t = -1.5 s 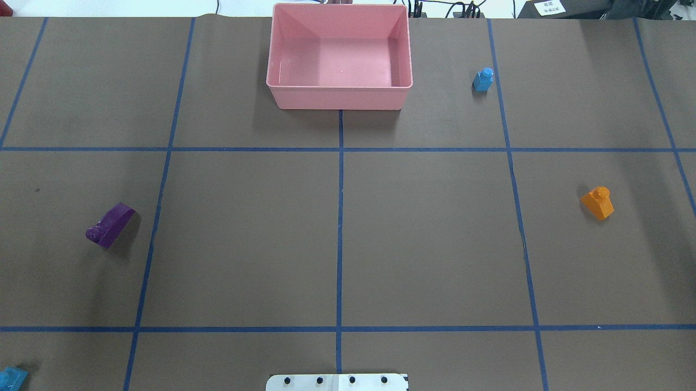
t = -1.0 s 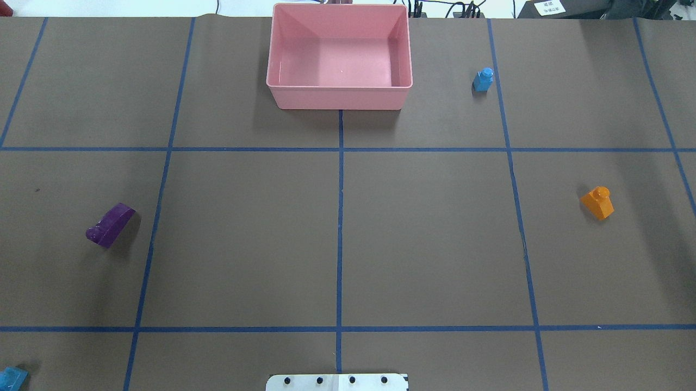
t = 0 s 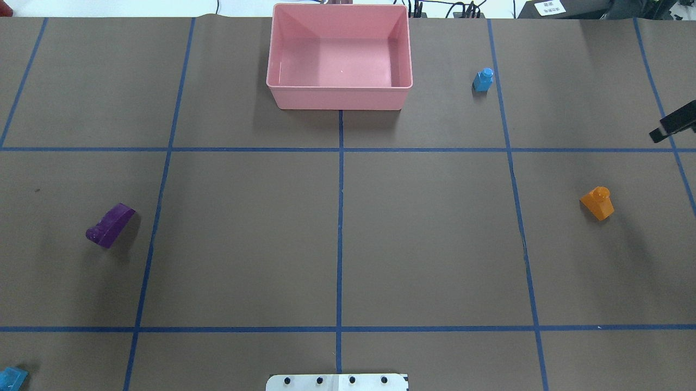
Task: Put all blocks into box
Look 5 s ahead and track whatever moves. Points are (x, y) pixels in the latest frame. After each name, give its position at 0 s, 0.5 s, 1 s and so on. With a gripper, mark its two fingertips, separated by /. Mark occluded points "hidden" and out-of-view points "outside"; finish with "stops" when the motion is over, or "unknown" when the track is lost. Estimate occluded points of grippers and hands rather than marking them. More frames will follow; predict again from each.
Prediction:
orange block: (598, 203) (598, 203) (598, 203) (598, 203) (599, 203) (599, 203) (603, 179) (609, 144) (586, 109) (540, 76) (521, 61)
robot's left gripper: outside outside outside outside outside outside outside outside (7, 179)/(49, 187) (60, 201)/(101, 209) (84, 210)/(123, 220)
robot's right gripper: (656, 137)/(692, 128) (585, 182)/(619, 165) (586, 201)/(615, 179) (588, 207)/(615, 185) (579, 203)/(603, 184) (590, 205)/(602, 196) (610, 186)/(620, 180) (623, 149)/(636, 145) (574, 103)/(589, 103) (532, 71)/(549, 72) (507, 53)/(524, 54)

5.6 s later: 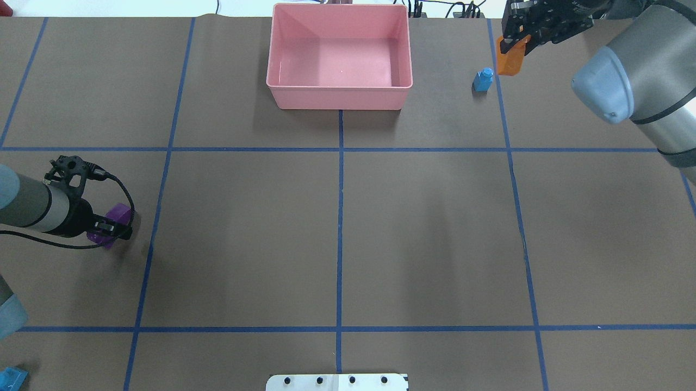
orange block: (510, 55) (501, 50) (462, 22) (407, 23) (370, 42) (355, 59) (351, 64) stops
purple block: (110, 225) (121, 229) (129, 224) (133, 200) (150, 171) (201, 121) (240, 86) (273, 60) (305, 34) (317, 48) (322, 62)
robot's left gripper: (99, 226)/(129, 234) (110, 233)/(123, 237) (119, 227)/(133, 231) (123, 203)/(138, 205) (141, 179)/(156, 180) (187, 133)/(202, 131) (271, 57)/(286, 49) (302, 16)/(316, 8) (300, 32)/(313, 25) (311, 47)/(327, 39) (308, 44)/(342, 26)
robot's right gripper: (502, 51)/(519, 53) (498, 47)/(515, 49) (451, 16)/(468, 17) (398, 8)/(413, 7) (360, 46)/(374, 44) (356, 23)/(384, 24) outside (482, 41)/(519, 34) (491, 66)/(527, 59) (469, 68)/(504, 62) (465, 76)/(499, 69)

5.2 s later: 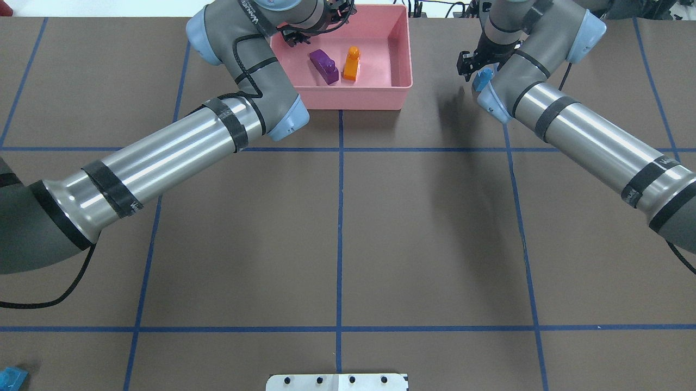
small blue block: (483, 80) (486, 78) (486, 55) (450, 23) (412, 36) (379, 73) (369, 85) stops
robot's left gripper: (309, 40)/(344, 22) (305, 14)/outside (239, 2)/outside (118, 84)/(167, 84) (59, 123)/(111, 129) (43, 185)/(94, 194) (6, 255)/(57, 266) outside/(13, 324) outside/(31, 357) outside/(31, 370) outside/(30, 382)
robot's right gripper: (467, 79)/(498, 73) (478, 80)/(491, 78) (478, 59)/(491, 57) (449, 21)/(463, 20) (376, 20)/(390, 18) (342, 20)/(365, 20) outside/(383, 2) (442, 43)/(492, 45) (503, 92)/(553, 88) (513, 100)/(562, 96) (515, 101)/(564, 97)

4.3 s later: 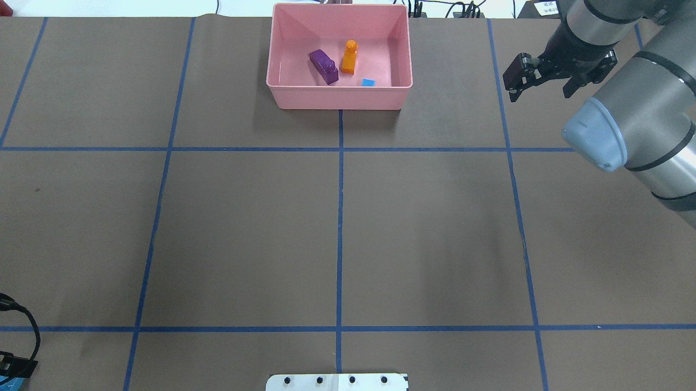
long blue block: (8, 386) (8, 386) (8, 386) (8, 386) (8, 386) (7, 386) (7, 388) (50, 373) (114, 344) (154, 282) (178, 222)
robot's left gripper: outside/(31, 366) outside/(31, 378) outside/(28, 386) outside/(25, 390) outside outside outside outside (113, 347)/(126, 348) (150, 266)/(162, 265) (170, 208)/(181, 204)
robot's right gripper: (512, 99)/(561, 95) (514, 101)/(563, 97) (515, 102)/(564, 98) (516, 102)/(566, 98) (516, 104)/(565, 99) (516, 103)/(565, 98) (520, 104)/(568, 99) (540, 113)/(588, 105) (617, 149)/(666, 138) outside outside

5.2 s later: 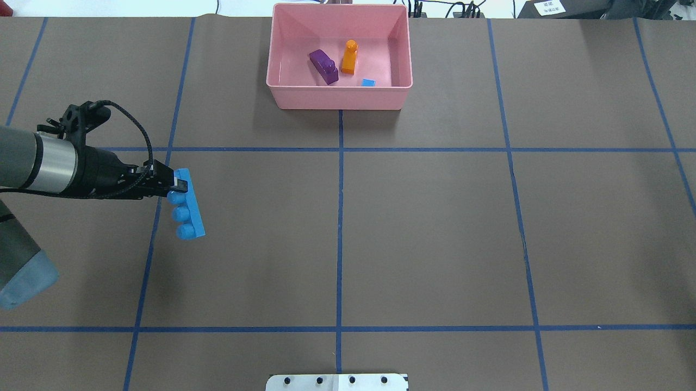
long blue block: (186, 204) (209, 174) (224, 152) (228, 141) (228, 132) (261, 100) (313, 47) (329, 13) (338, 34) (346, 56) (355, 77)
robot's left gripper: (176, 194)/(187, 189) (200, 164)/(211, 157) (210, 140)/(221, 133) (217, 130)/(228, 123) (213, 125)/(225, 119) (247, 92)/(258, 84) (300, 34)/(309, 21) (309, 14)/outside (311, 47)/(327, 20) (283, 46)/(305, 10) (164, 14)/outside
robot's right gripper: outside outside outside outside outside outside outside outside outside outside (598, 26)/(616, 23)

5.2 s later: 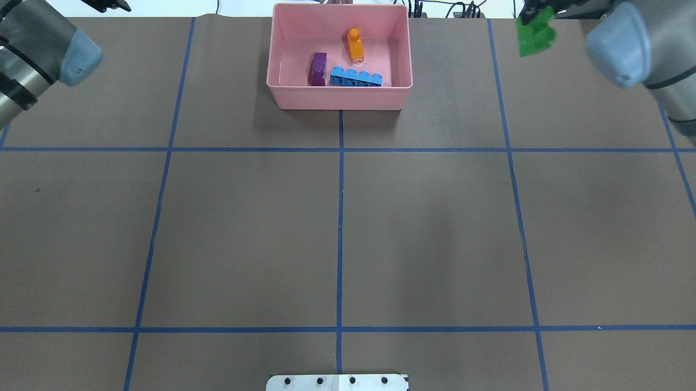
green block: (535, 33) (385, 39) (348, 44) (346, 60) (344, 76) (344, 84) stops
robot's left gripper: (129, 7)/outside (74, 4)/outside (67, 7)/outside (52, 22)/(90, 5) outside outside outside outside outside outside outside
robot's right gripper: (518, 23)/(535, 20) (371, 30)/(386, 30) (339, 36)/(357, 36) (352, 12)/(394, 14) (506, 19)/(553, 6) (637, 61)/(683, 46) (666, 100)/outside outside outside outside outside

